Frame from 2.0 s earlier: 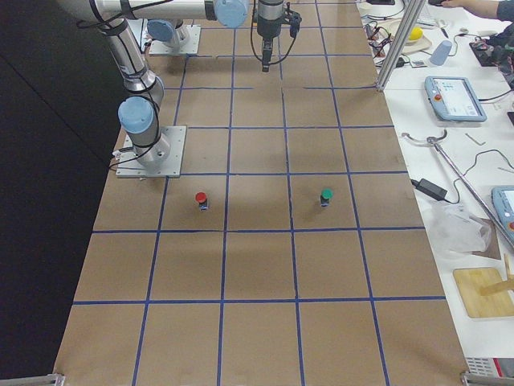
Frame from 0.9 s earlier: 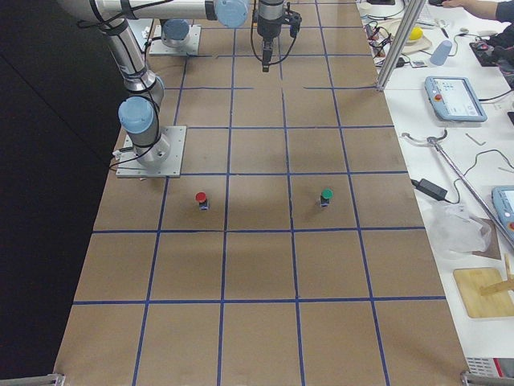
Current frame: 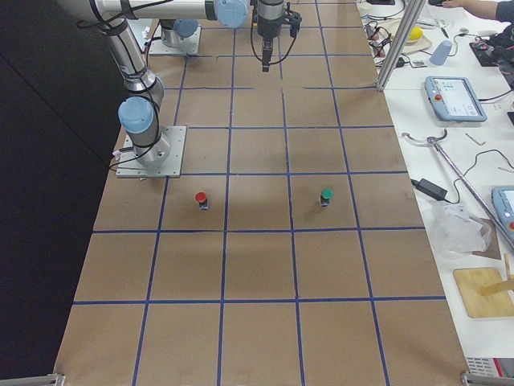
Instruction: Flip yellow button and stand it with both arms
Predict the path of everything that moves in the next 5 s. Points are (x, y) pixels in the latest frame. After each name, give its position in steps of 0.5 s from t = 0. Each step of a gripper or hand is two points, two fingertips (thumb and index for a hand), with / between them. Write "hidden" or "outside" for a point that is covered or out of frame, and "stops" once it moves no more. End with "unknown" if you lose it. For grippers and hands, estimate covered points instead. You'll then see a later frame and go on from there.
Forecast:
right gripper (near arm): (266, 72)/(266, 68) (263, 69)/(263, 66) (257, 64)/(257, 60) (249, 56)/(249, 51) (249, 52)/(249, 47) (248, 48)/(248, 43) (249, 41)/(249, 36) (252, 32)/(251, 26) (254, 29)/(252, 23) stops

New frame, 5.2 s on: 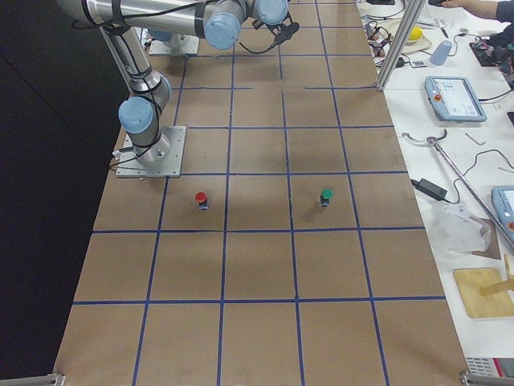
yellow push button: (257, 23) (257, 23) (259, 26) (262, 33) (263, 73) (259, 112) (255, 151) (259, 169) (263, 186) (265, 193) (264, 195)
right gripper (near arm): (257, 28)/(256, 22) (258, 26)/(257, 22) (260, 29)/(259, 25) (263, 36)/(262, 33) (264, 74)/(263, 71) (261, 113)/(260, 110) (258, 152)/(257, 148) (262, 170)/(261, 166) (266, 187)/(266, 183) (267, 194)/(267, 190) (267, 196)/(267, 192)
person's hand: (447, 6)/(441, 4) (447, 6)/(441, 4) (447, 6)/(441, 4) (447, 6)/(441, 4) (448, 5)/(442, 3) (464, 20)/(459, 19) (481, 36)/(476, 35) (483, 38)/(478, 36) stops

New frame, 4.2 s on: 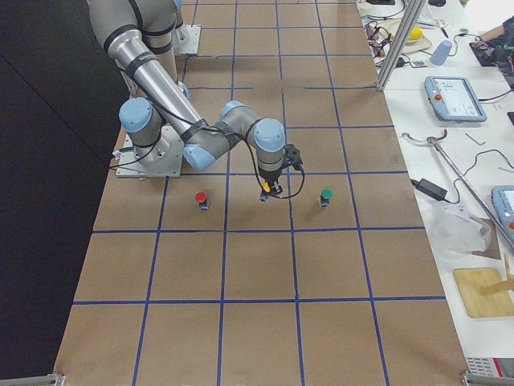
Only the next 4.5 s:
right gripper (near arm): (267, 193)/(267, 189) (267, 195)/(267, 191) (267, 197)/(266, 193) (267, 199)/(266, 195) (270, 194)/(267, 185) (262, 158)/(261, 150) (255, 121)/(255, 115) (251, 101)/(251, 96) (247, 82)/(247, 77) (245, 69)/(245, 64)

